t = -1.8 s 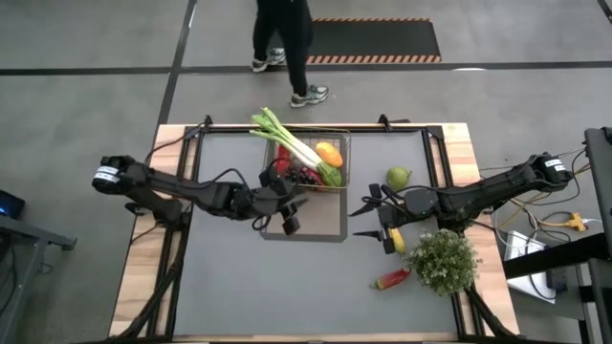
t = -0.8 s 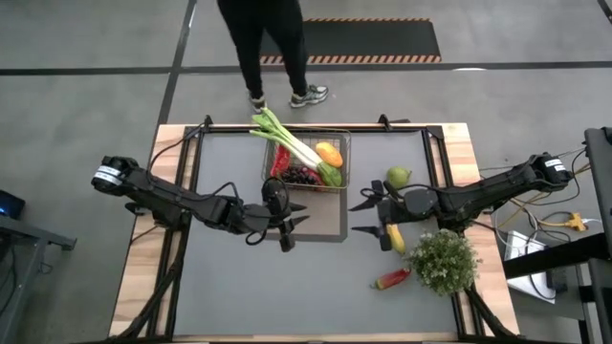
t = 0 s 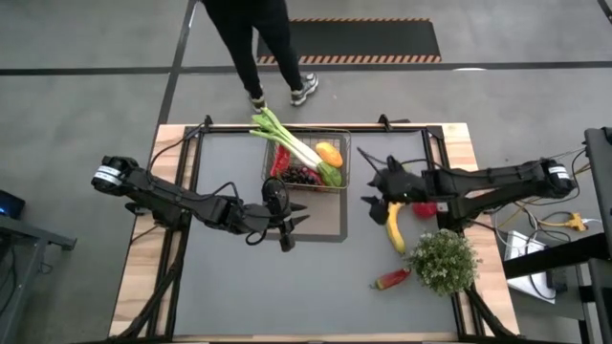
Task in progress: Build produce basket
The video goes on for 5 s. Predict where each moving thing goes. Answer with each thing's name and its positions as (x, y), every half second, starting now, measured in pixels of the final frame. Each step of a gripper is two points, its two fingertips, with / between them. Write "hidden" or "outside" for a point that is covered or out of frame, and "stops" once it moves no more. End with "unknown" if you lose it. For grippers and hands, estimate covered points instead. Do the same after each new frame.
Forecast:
yellow banana: (394, 226) (394, 226) (394, 226) (394, 226) (394, 226) (394, 226) (394, 226) (391, 225) (371, 208) (347, 161) (321, 136)
robot's left gripper: (307, 208)/(309, 214) (307, 208)/(309, 214) (307, 208)/(309, 214) (307, 208)/(309, 214) (307, 208)/(309, 214) (307, 208)/(309, 214) (306, 208)/(308, 215) (306, 208)/(308, 215) (305, 217)/(307, 224) (284, 200)/(285, 208) (270, 192)/(272, 200)
robot's right gripper: (361, 198)/(366, 186) (378, 188)/(386, 179) (386, 202)/(395, 191) (385, 209)/(399, 198) (386, 226)/(401, 215) (384, 229)/(399, 220) (384, 228)/(394, 222) (380, 227)/(384, 224) (366, 213)/(369, 209) (347, 176)/(349, 171) (322, 148)/(324, 143)

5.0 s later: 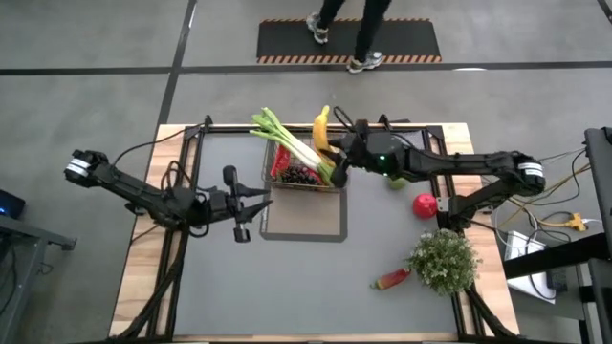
yellow banana: (321, 136) (318, 142) (315, 148) (312, 155) stops
robot's left gripper: (270, 192)/(272, 200) (265, 192)/(267, 199) (264, 191)/(265, 199) (264, 191)/(265, 198) (264, 191)/(265, 198) (264, 191)/(265, 198) (264, 190)/(265, 198) (264, 191)/(265, 198) (258, 185)/(260, 193) stops
robot's right gripper: (322, 148)/(324, 143) (304, 153)/(305, 147) (316, 159)/(314, 154) (316, 161)/(314, 152) (321, 153)/(320, 140) (340, 149)/(347, 137) (371, 144)/(389, 132) (391, 154)/(412, 151) (393, 164)/(413, 165) (390, 172)/(409, 173) (389, 175)/(405, 174)

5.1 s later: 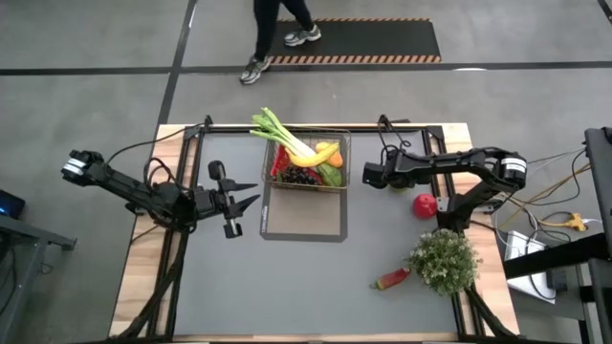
green pear: (398, 178) (376, 188) (354, 199) (345, 224) (340, 233) (339, 233) (333, 219) (325, 202) (317, 185) (295, 165) (280, 153)
robot's left gripper: (258, 185)/(260, 193) (258, 186)/(261, 194) (260, 187)/(262, 195) (275, 202)/(275, 210) (311, 209)/(312, 227) (333, 212)/(334, 230) (335, 217)/(335, 225) (333, 207)/(334, 215) (326, 188)/(329, 195) (285, 148)/(291, 152) (280, 144)/(286, 147)
robot's right gripper: (389, 175)/(405, 175) (382, 164)/(399, 161) (356, 196)/(365, 178) (351, 242)/(353, 221) (346, 247)/(348, 226) (345, 247)/(348, 227) (344, 245)/(347, 223) (344, 236)/(349, 213) (349, 215)/(358, 194) stops

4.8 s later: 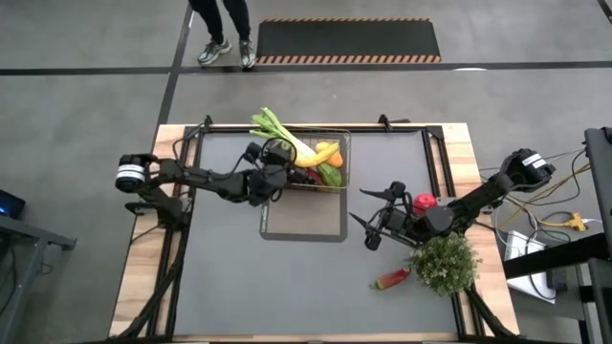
long red vegetable with green end: (391, 279) (391, 279) (391, 279) (391, 279) (391, 279) hidden hidden hidden hidden hidden (305, 211)
robot's left gripper: (283, 142)/(289, 145) (278, 145)/(285, 148) (276, 144)/(288, 150) (279, 156)/(291, 166) (284, 194)/(294, 208) (285, 197)/(295, 211) (285, 197)/(295, 211) (285, 197)/(294, 211) (277, 187)/(287, 202) (266, 184)/(276, 200) (265, 182)/(274, 198)
robot's right gripper: (350, 212)/(359, 192) (349, 214)/(358, 193) (349, 214)/(359, 193) (338, 207)/(347, 186) (341, 213)/(341, 197) (363, 248)/(359, 227) (389, 281)/(382, 262) (394, 292)/(386, 274) (383, 284)/(381, 279) (334, 270)/(333, 266) (294, 214)/(295, 210)

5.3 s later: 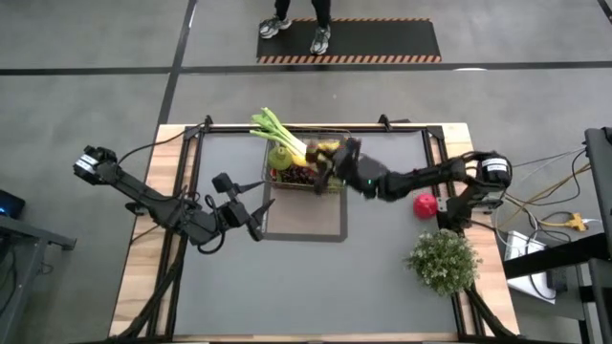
long red vegetable with green end: (313, 154) (323, 132) (323, 132) (328, 133) (330, 135) (331, 138) stops
robot's left gripper: (264, 182)/(274, 198) (264, 182)/(273, 198) (256, 181)/(262, 192) (252, 186)/(254, 191) stops
robot's right gripper: (309, 153)/(312, 150) (322, 127)/(324, 125) (322, 128)/(325, 126) (322, 130)/(325, 128) (333, 128)/(337, 126) (332, 130)/(340, 126) (330, 131)/(341, 125) (332, 133)/(344, 126) (343, 151)/(354, 143) (340, 181)/(348, 172) (395, 191)/(408, 184)

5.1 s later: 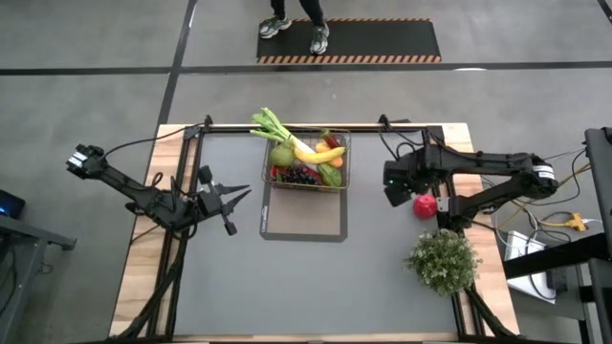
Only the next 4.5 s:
red pomegranate: (425, 205) (425, 205) (425, 205) (423, 205) (415, 204) (408, 202) (401, 200) (400, 197) (394, 194) (384, 182)
robot's right gripper: (405, 193)/(418, 187) (417, 213)/(438, 204) (413, 211)/(434, 205) (414, 212)/(435, 206) (403, 216)/(423, 207) (406, 216)/(418, 209) (397, 216)/(414, 207) (392, 205)/(410, 196) (387, 202)/(403, 194) (383, 193)/(396, 183)

